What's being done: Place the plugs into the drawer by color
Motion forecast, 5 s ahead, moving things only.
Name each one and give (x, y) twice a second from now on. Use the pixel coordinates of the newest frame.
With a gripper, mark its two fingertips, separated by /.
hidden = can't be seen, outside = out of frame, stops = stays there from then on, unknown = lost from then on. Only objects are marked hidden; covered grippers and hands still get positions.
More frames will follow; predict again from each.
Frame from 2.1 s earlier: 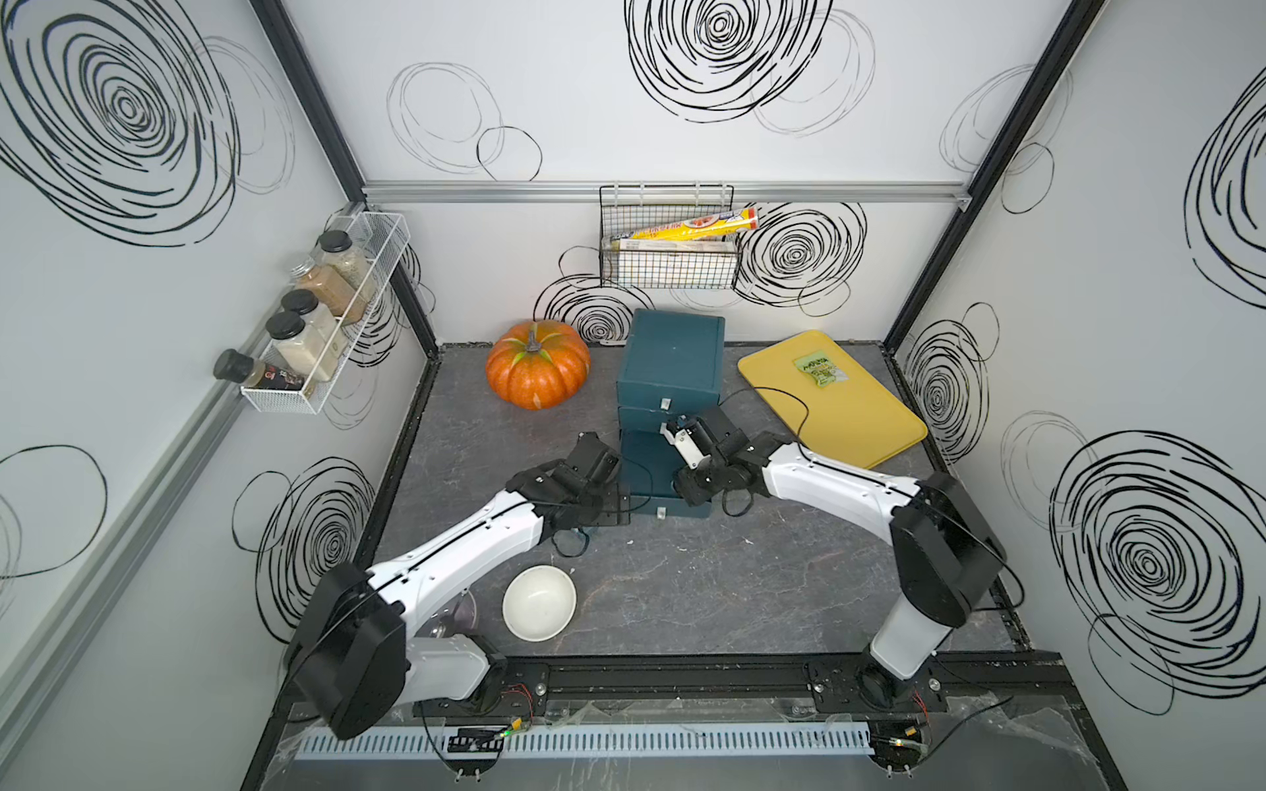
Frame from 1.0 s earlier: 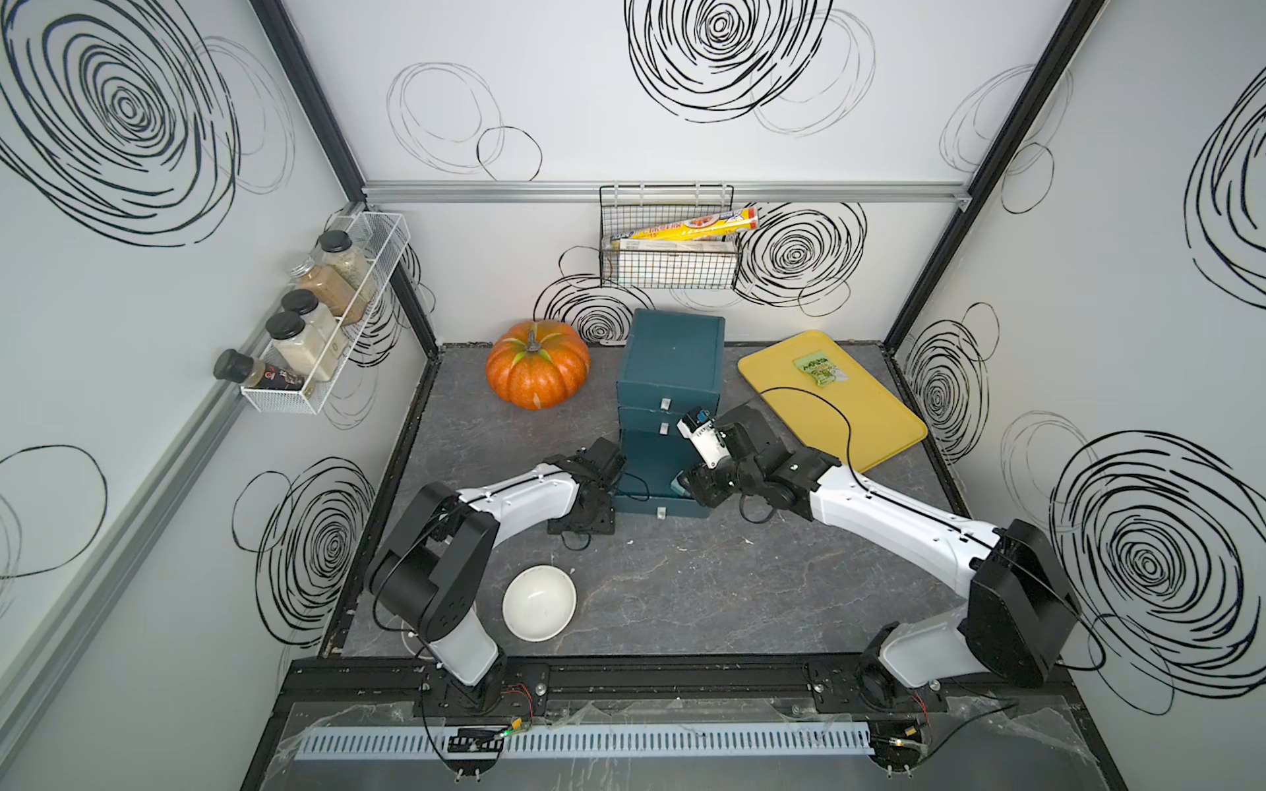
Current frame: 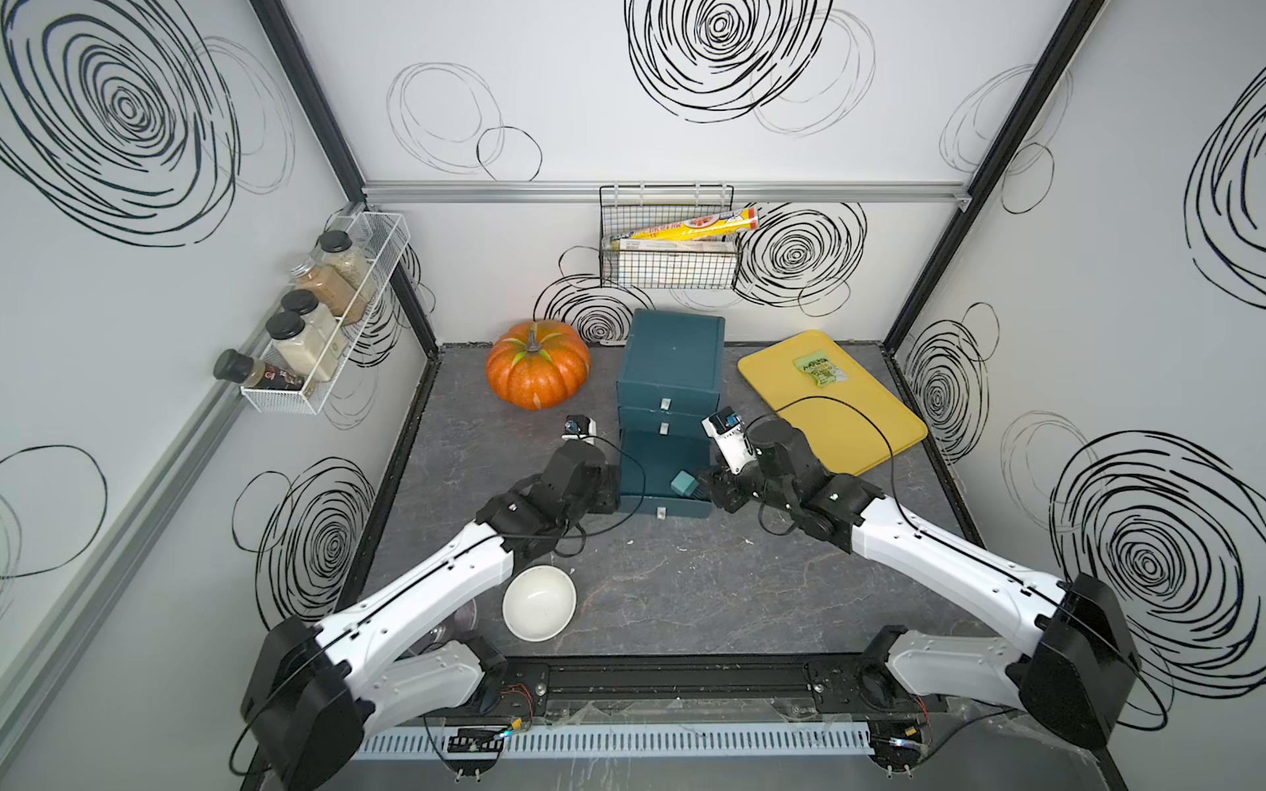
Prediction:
robot's left gripper: (586, 473)/(618, 473) (625, 462)/(656, 468) (635, 459)/(663, 469) (632, 467)/(659, 477) (633, 468)/(660, 479) (631, 466)/(666, 479) (582, 441)/(620, 438) (574, 492)/(610, 489) (580, 493)/(615, 490) stops
robot's right gripper: (694, 474)/(715, 458) (708, 460)/(734, 444) (709, 458)/(736, 442) stops

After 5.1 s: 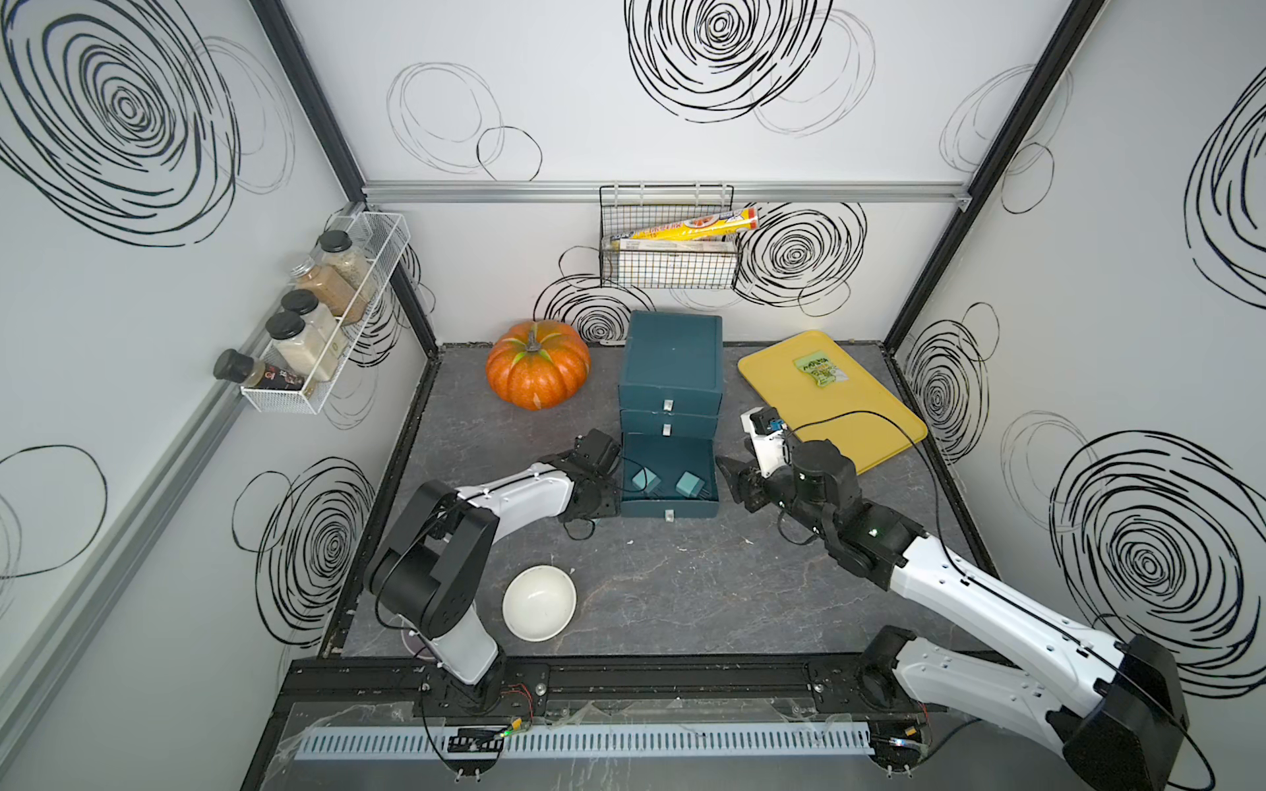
teal plug 2: (647, 481) (647, 481) (647, 481) hidden hidden hidden (635, 481) (635, 481) (635, 473) (635, 451) hidden
teal plug 3: hidden hidden hidden hidden hidden hidden (661, 481) (661, 481) (660, 473) (659, 451) hidden
dark teal drawer: (669, 481) (669, 481) (669, 481) (669, 481) (669, 481) (669, 481) (669, 481) (669, 481) (668, 473) (667, 449) (667, 435)
robot's left gripper: (578, 508)/(610, 505) (577, 510)/(606, 508) (578, 490)/(608, 487) (647, 471)/(677, 475) (658, 472)/(687, 477) (653, 473)/(690, 479) (628, 386)/(675, 384) (622, 354)/(660, 352) (625, 358)/(652, 357) stops
robot's right gripper: (716, 458)/(745, 443) (716, 459)/(744, 443) (716, 458)/(745, 443) (726, 466)/(755, 452) (731, 462)/(760, 449) (727, 465)/(756, 452) (706, 481)/(729, 464) (672, 528)/(677, 521) (666, 510)/(671, 506) (685, 469)/(688, 467) (689, 447)/(690, 446)

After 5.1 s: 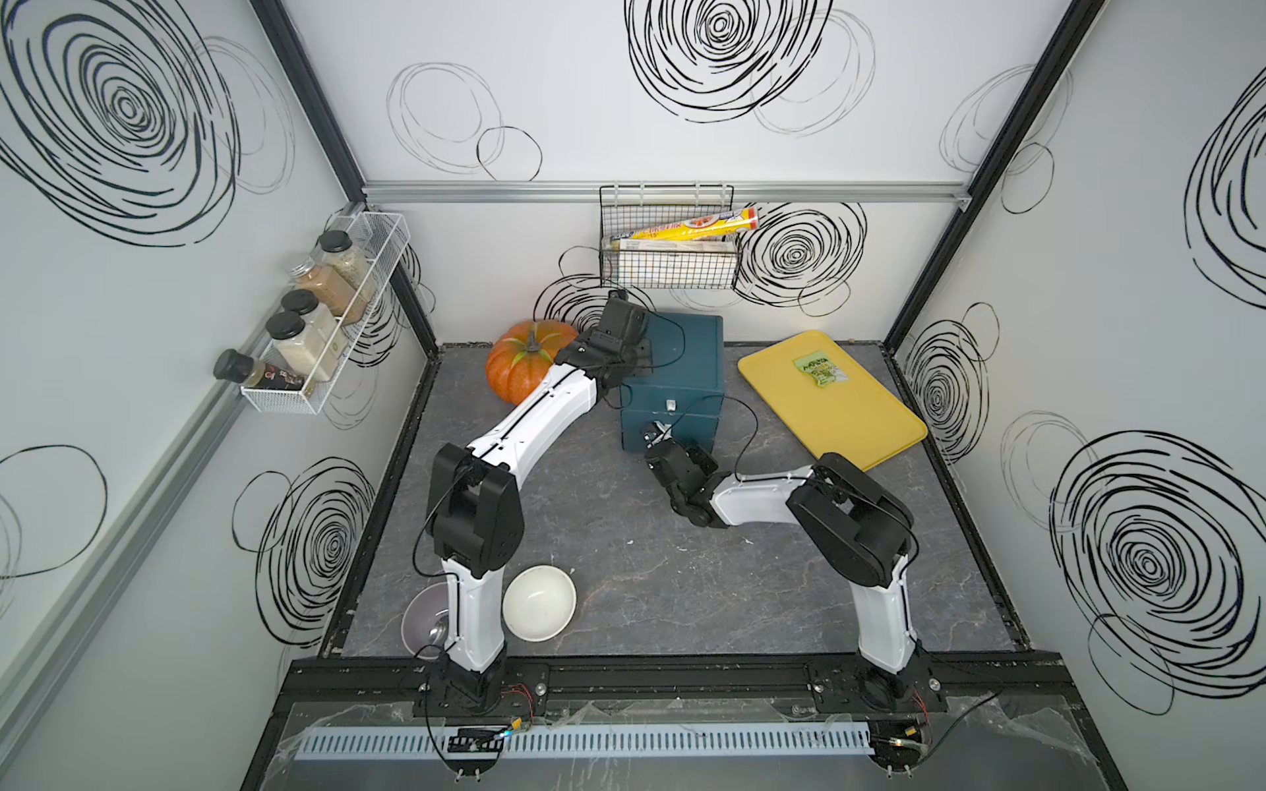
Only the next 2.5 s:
robot's left gripper: (626, 356)/(645, 356) (615, 380)/(664, 382) (524, 463)/(578, 460) (473, 486)/(525, 477) (471, 458)/(520, 449) (483, 451)/(532, 446)
robot's right gripper: (689, 446)/(691, 445) (702, 443)/(740, 426) (803, 465)/(862, 468) (822, 463)/(880, 473) (830, 455)/(883, 462) (820, 448)/(872, 452)

